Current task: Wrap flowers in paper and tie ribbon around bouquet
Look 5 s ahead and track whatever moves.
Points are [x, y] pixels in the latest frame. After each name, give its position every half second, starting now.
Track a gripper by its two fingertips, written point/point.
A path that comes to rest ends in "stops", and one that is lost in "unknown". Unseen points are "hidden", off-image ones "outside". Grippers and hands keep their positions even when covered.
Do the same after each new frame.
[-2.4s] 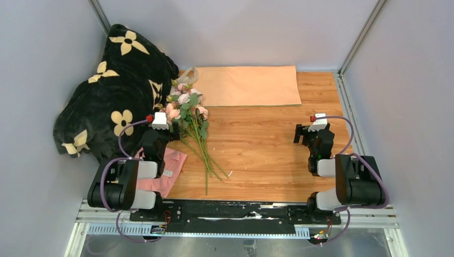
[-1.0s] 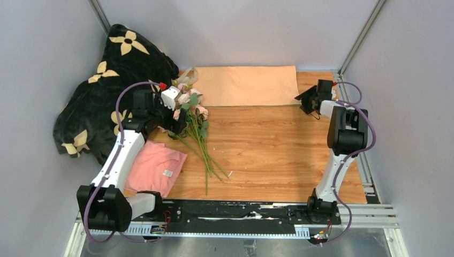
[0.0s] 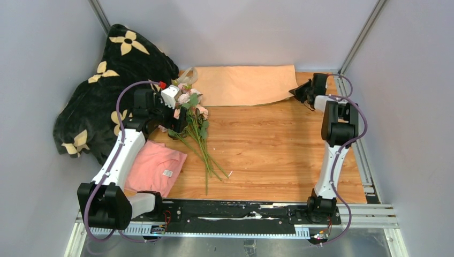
peach and green wrapping paper: [245, 86] [270, 77] [260, 77] [246, 82] [246, 86] [252, 87] [259, 87] [263, 87] [265, 86] stops
robot's left gripper: [171, 114]/[188, 123] [181, 104]/[196, 117] [213, 81]/[226, 104] [213, 97]/[222, 122] [213, 112]/[218, 129] [203, 106]/[208, 120] [210, 132]/[213, 146] [209, 126]/[212, 137] [217, 130]/[218, 141] [218, 130]/[219, 136] [219, 124]/[220, 131]
robot's right gripper: [290, 91]/[290, 91] [296, 51]/[296, 51] [258, 70]/[258, 70] [248, 61]/[248, 61] [255, 54]/[255, 54] [257, 52]/[257, 52] [264, 44]/[264, 44] [267, 43]/[267, 43] [271, 42]/[271, 42] [272, 42]/[272, 42] [275, 40]/[275, 40]

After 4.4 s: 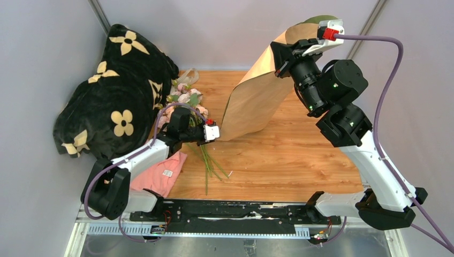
peach and green wrapping paper: [266, 86] [267, 87] [264, 92] [251, 105] [241, 117] [237, 122] [234, 128] [231, 129] [229, 126] stops
robot's left gripper: [218, 131]/[219, 137] [218, 123]/[219, 130] [223, 128]/[224, 136] [221, 124]/[221, 124] [197, 119]/[197, 119] [200, 119]/[200, 119] [205, 107]/[205, 107] [193, 116]/[193, 116] [181, 115]/[181, 115] stops
robot's right gripper: [272, 42]/[272, 42] [275, 40]/[275, 40] [275, 40]/[275, 40] [295, 38]/[295, 38] [260, 61]/[271, 61] [275, 85]/[291, 85] [270, 136]/[283, 138] [260, 149]/[271, 154] [259, 138]/[268, 143] [257, 149]/[265, 155] [251, 143]/[257, 148]

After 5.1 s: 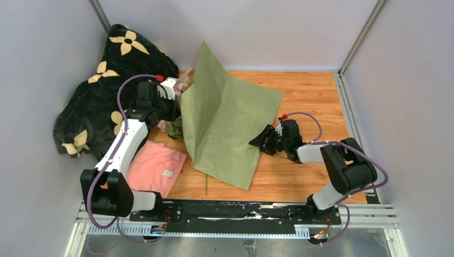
peach and green wrapping paper: [227, 123] [230, 121] [247, 123] [265, 125] [270, 126] stops
pale pink flower stem: hidden [195, 126] [195, 126] [195, 126] [195, 126] [195, 126] [195, 126] [195, 126] [195, 126] [195, 124] [209, 111]
robot's left gripper: [180, 113]/[180, 113] [180, 114]/[180, 114] [203, 112]/[203, 112] [191, 109]/[204, 117] [182, 117]/[190, 118] [184, 122]/[191, 121] [186, 122]/[195, 121] [189, 131]/[195, 130] [193, 134]/[198, 133] [193, 132]/[194, 132] [182, 86]/[182, 86]
robot's right gripper: [250, 143]/[256, 148] [260, 144]/[260, 144] [302, 146]/[302, 146] [306, 149]/[312, 154] [308, 138]/[313, 140] [271, 142]/[272, 142] [293, 146]/[294, 146] [302, 149]/[303, 149] [301, 149]/[302, 149] [302, 150]/[302, 150] [285, 132]/[289, 133]

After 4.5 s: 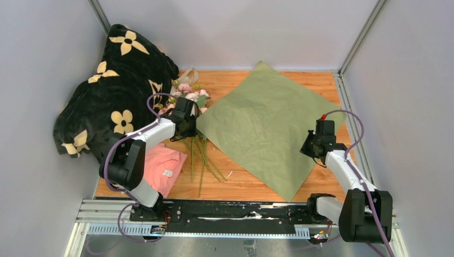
pale pink flower stem: [194, 125] [208, 112] [221, 100] [246, 82] [272, 96] [274, 106] stops
robot's left gripper: [194, 134]/[194, 134] [179, 87]/[179, 87] [215, 110]/[215, 111] [212, 111]/[223, 124] [174, 112]/[194, 116] [173, 125]/[189, 123] [152, 119]/[170, 114] [148, 120]/[165, 115] [150, 121]/[167, 115] [149, 118]/[166, 112] [154, 120]/[170, 115]
robot's right gripper: [301, 150]/[302, 150] [290, 136]/[293, 136] [221, 104]/[228, 96] [227, 93]/[227, 93] [271, 96]/[271, 96] [266, 102]/[273, 100] [210, 123]/[213, 121] [193, 135]/[194, 134] [194, 133]/[194, 133] [192, 101]/[192, 101] [204, 123]/[205, 123]

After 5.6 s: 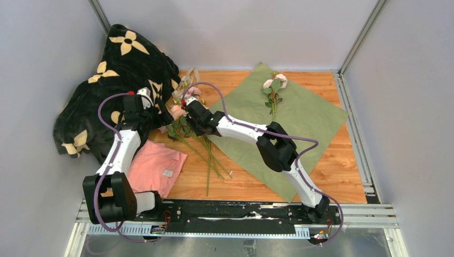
pink flower stem: [201, 128] [201, 127] [200, 126] [200, 126] [189, 107] [243, 83] [264, 102] [265, 109] stops
pink flower stem: [184, 141] [184, 141] [185, 141] [186, 141] [187, 141] [187, 141] [187, 141] [187, 141] [186, 141] [181, 138] [173, 102]
peach flower stem: [206, 143] [207, 142] [208, 141] [209, 141] [210, 139] [211, 139] [211, 139] [211, 139] [210, 139] [210, 136] [214, 119]
robot's left gripper: [158, 123]/[173, 118] [158, 123]/[173, 118] [159, 123]/[173, 118] [159, 123]/[174, 117] [159, 123]/[174, 118] [152, 114]/[169, 110] [153, 116]/[170, 112] [153, 117]/[170, 113] [154, 118]/[170, 114] [154, 118]/[170, 114] [144, 90]/[164, 90]
robot's right gripper: [196, 130]/[198, 129] [197, 130]/[199, 129] [196, 125]/[198, 123] [200, 126]/[201, 125] [192, 119]/[192, 119] [235, 79]/[235, 79] [263, 110]/[266, 110] [215, 118]/[219, 114] [190, 148]/[195, 142] [181, 145]/[181, 145] [182, 104]/[182, 104]

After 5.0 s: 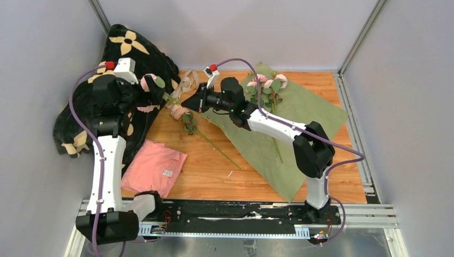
pink flower stem: [173, 102] [170, 114] [169, 121] [167, 115] [166, 97] [183, 93] [237, 97] [264, 98] stops
peach flower stem: [201, 133] [201, 133] [201, 133] [201, 133] [201, 133] [201, 134] [201, 134] [201, 134] [201, 134] [196, 141] [182, 150]
peach flower stem: [214, 119] [211, 130] [211, 143] [212, 148] [212, 148] [212, 148] [212, 148] [212, 148] [212, 148] [202, 149] [183, 149]
robot's left gripper: [144, 90]/[164, 89] [140, 97]/[162, 95] [157, 128]/[174, 122] [172, 119]/[172, 119] [175, 98]/[176, 98] [170, 97]/[185, 96] [164, 110]/[182, 107] [161, 112]/[179, 109] [159, 110]/[177, 108] [159, 110]/[177, 108] [155, 109]/[174, 107]
robot's right gripper: [181, 105]/[181, 105] [171, 128]/[171, 128] [174, 129]/[174, 129] [173, 134]/[173, 134] [171, 130]/[179, 122] [194, 124]/[194, 124] [265, 104]/[265, 104] [252, 112]/[260, 109] [213, 157]/[218, 153] [212, 158]/[213, 157] [192, 160]/[192, 160]

